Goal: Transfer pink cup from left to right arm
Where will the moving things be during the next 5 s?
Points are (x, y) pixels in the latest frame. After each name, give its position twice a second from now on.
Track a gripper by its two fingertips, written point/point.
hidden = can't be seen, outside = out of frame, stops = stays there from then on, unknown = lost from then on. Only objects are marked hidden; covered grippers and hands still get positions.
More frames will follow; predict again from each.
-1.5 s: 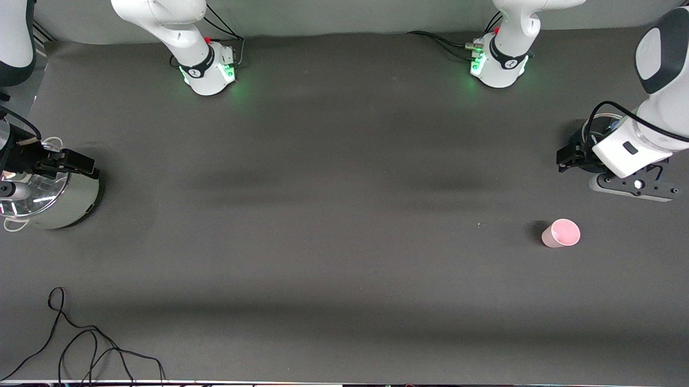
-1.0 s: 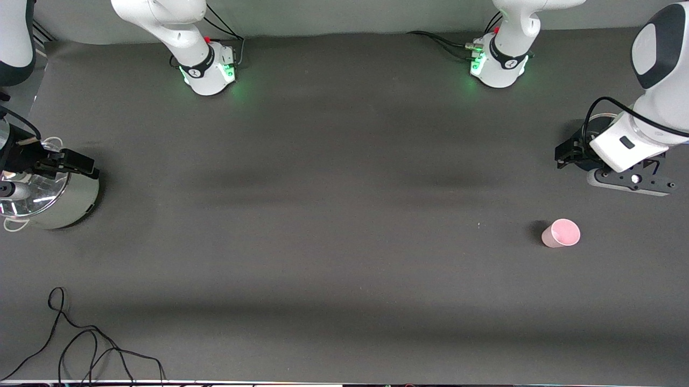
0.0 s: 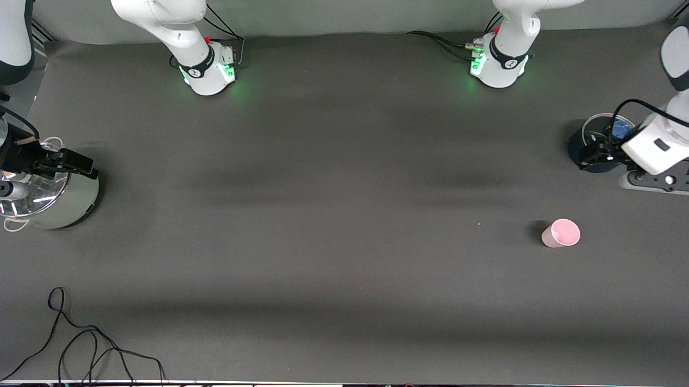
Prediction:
pink cup: (561, 233) (561, 233) (561, 233) (561, 233) (561, 233) (561, 233) (561, 233) (560, 233) (558, 233) (542, 243) (509, 265)
robot's left gripper: (583, 166)/(626, 171) (603, 174)/(646, 179) (618, 187)/(657, 199) (626, 202)/(653, 226) (601, 213)/(617, 239) (580, 218)/(593, 246) (561, 219)/(571, 247) (551, 220)/(560, 248) (545, 223)/(553, 247) (539, 228)/(546, 249) (503, 251)/(510, 274)

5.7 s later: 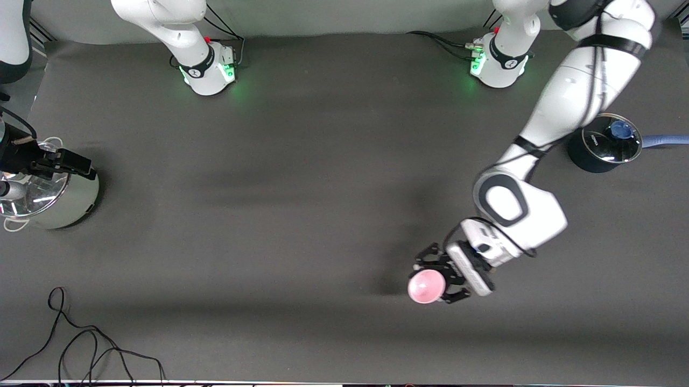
pink cup: (426, 286) (366, 256) (318, 231) (307, 221) (304, 219) (299, 215) (294, 210) stops
robot's left gripper: (409, 279)/(424, 300) (337, 258)/(357, 276) (302, 228)/(322, 247) (293, 221)/(313, 239) (290, 219)/(310, 237) (279, 209)/(298, 227) stops
robot's right gripper: (54, 176)/(93, 176) (57, 176)/(96, 176) (70, 184)/(110, 181) (88, 197)/(130, 190) (151, 216)/(194, 209) (193, 211)/(236, 207) (209, 209)/(251, 205) (229, 207)/(269, 204) (250, 208)/(288, 206) (250, 211)/(287, 210) (258, 214)/(280, 213)

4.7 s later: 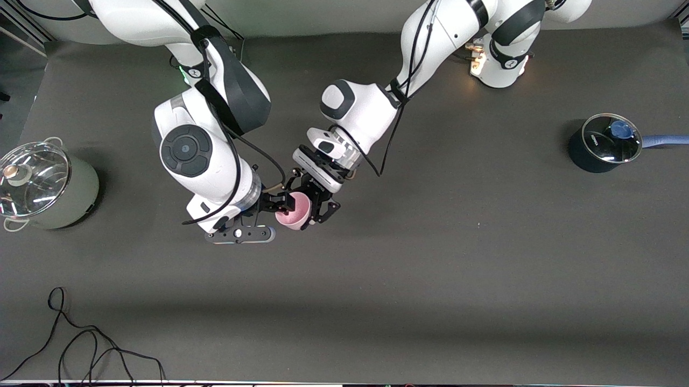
pink cup: (294, 211) (291, 209) (291, 209) (286, 213) (248, 229) (197, 241) (110, 238) (78, 245) (101, 262) (112, 268) (112, 268)
robot's left gripper: (281, 211)/(300, 228) (279, 209)/(298, 226) (279, 208)/(297, 226) (280, 206)/(307, 230) (290, 220)/(317, 244) (321, 247)/(343, 277) (404, 255)/(422, 291) (493, 230)/(507, 265) (563, 210)/(584, 240) (582, 189)/(617, 203) (571, 175)/(610, 179)
robot's right gripper: (250, 212)/(286, 211) (268, 213)/(278, 212) (275, 212)/(276, 212) (271, 214)/(272, 214) (243, 227)/(244, 227) (178, 243)/(180, 243) (92, 242)/(93, 242) (60, 251)/(61, 250) (81, 270)/(82, 270) (97, 272)/(99, 271) (88, 279)/(109, 268)

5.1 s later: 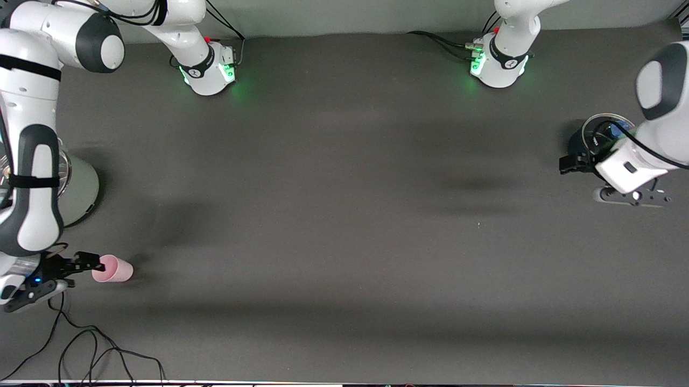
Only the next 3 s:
robot's left gripper: (564, 171)/(603, 174) (557, 153)/(598, 154) (558, 144)/(602, 145) (557, 146)/(601, 147) (563, 149)/(607, 150) (562, 156)/(608, 159) (562, 160)/(606, 163)
robot's right gripper: (77, 282)/(104, 268) (19, 258)/(55, 240) (57, 210)/(94, 197) (62, 172)/(100, 163) (47, 170)/(88, 168) (40, 172)/(82, 170) (35, 172)/(77, 173)

